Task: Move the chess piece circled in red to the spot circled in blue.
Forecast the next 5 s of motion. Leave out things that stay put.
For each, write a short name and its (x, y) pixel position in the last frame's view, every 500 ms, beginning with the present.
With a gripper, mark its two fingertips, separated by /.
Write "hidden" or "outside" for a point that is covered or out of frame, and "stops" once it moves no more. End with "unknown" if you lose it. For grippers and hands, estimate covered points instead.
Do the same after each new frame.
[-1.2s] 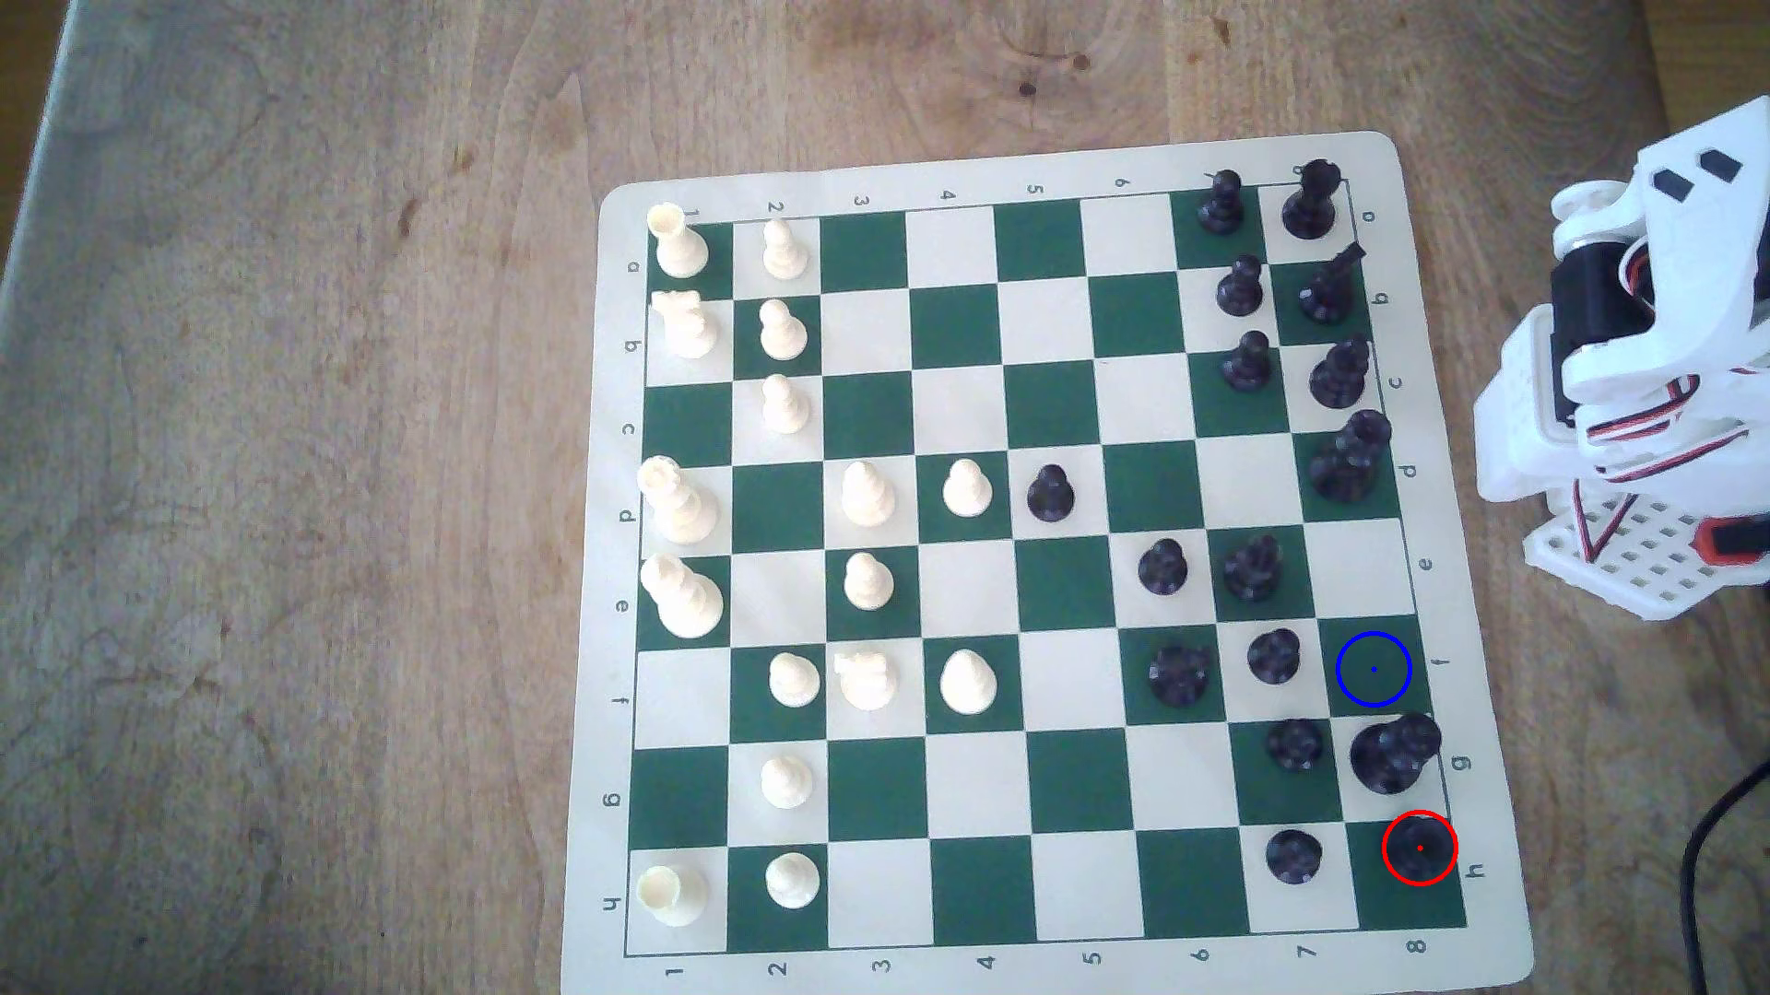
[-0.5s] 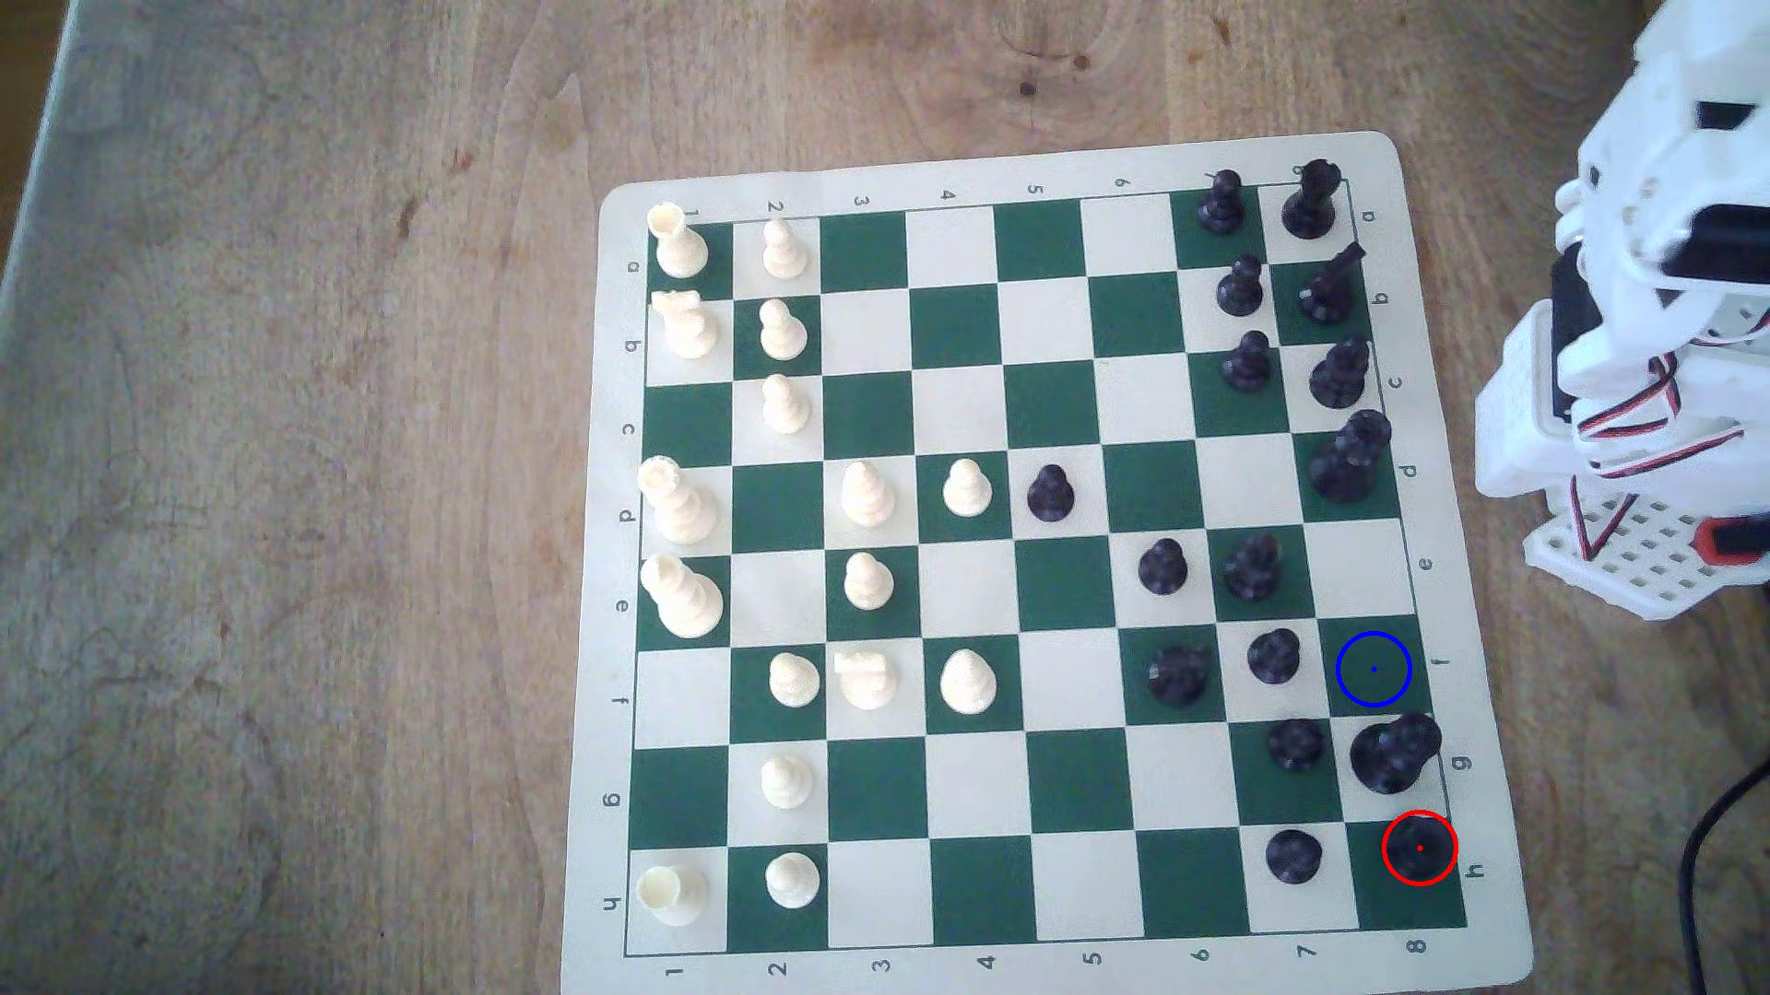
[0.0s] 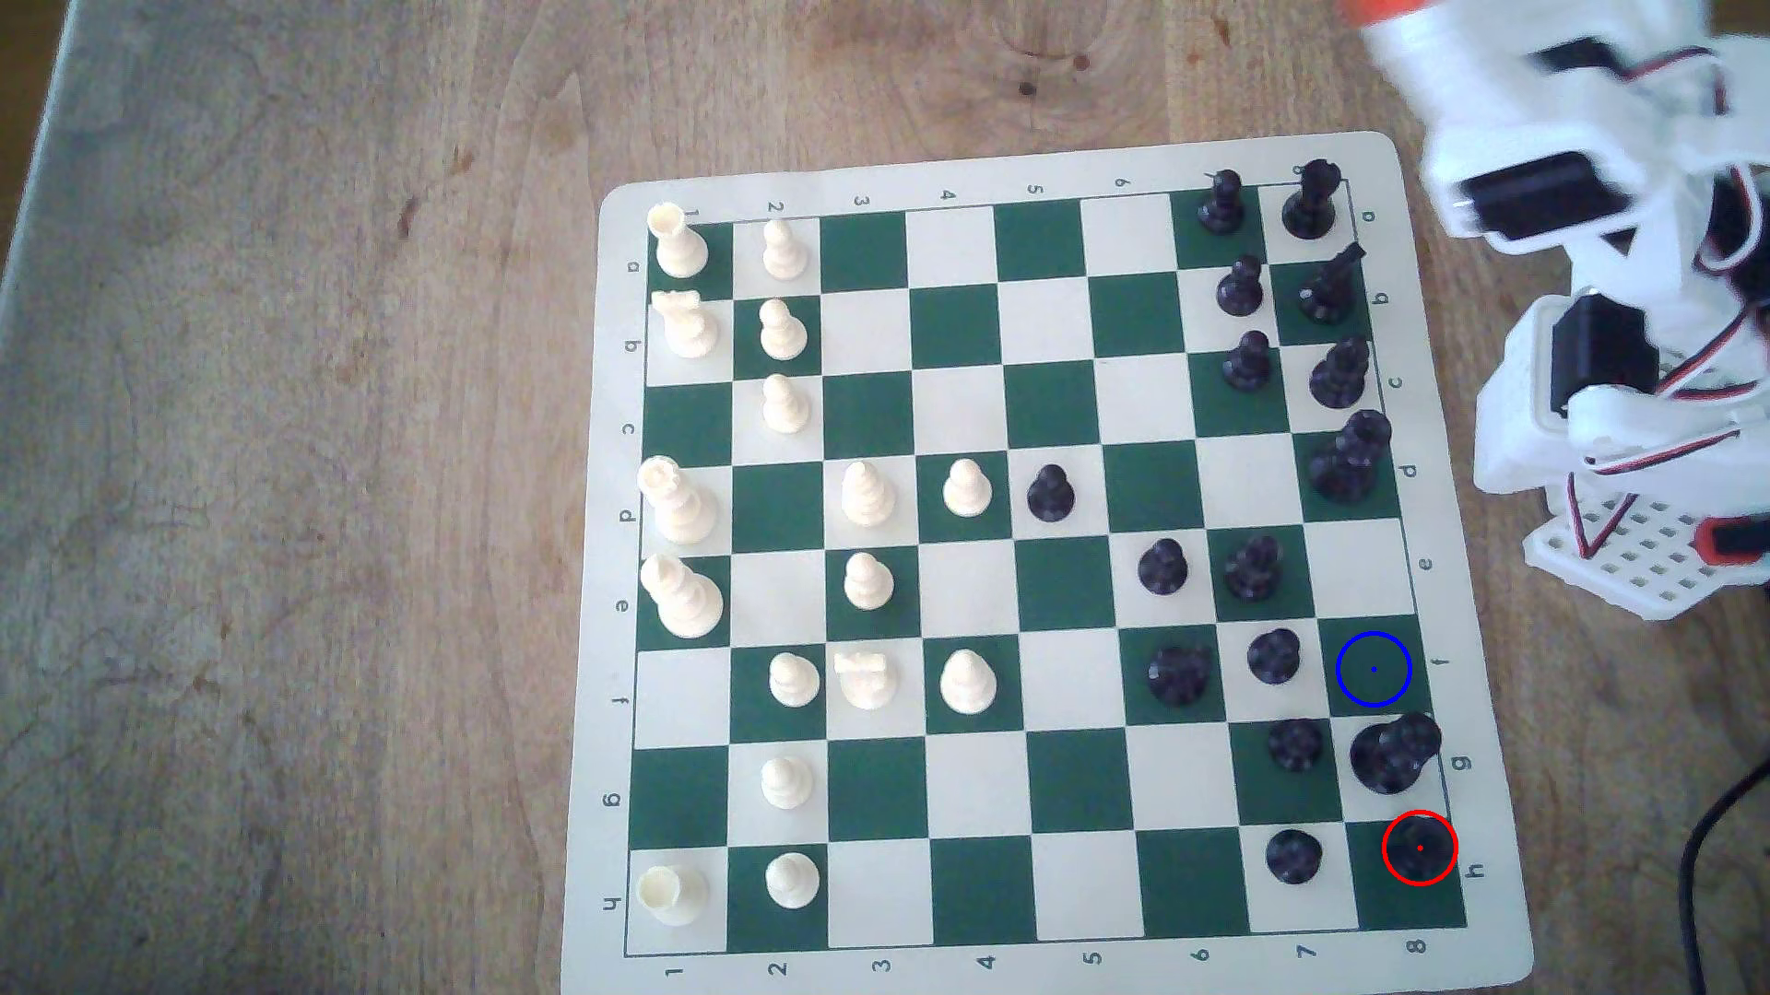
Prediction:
gripper: outside (1255, 521)/(1268, 539) (1458, 823)/(1499, 833) (1408, 863)/(1456, 874) (1408, 842)/(1451, 852) (1396, 862)/(1440, 873) (1398, 848)/(1438, 858) (1396, 842)/(1426, 849) (1390, 841)/(1417, 849) (1340, 710)/(1367, 726) (1417, 608)/(1441, 622)

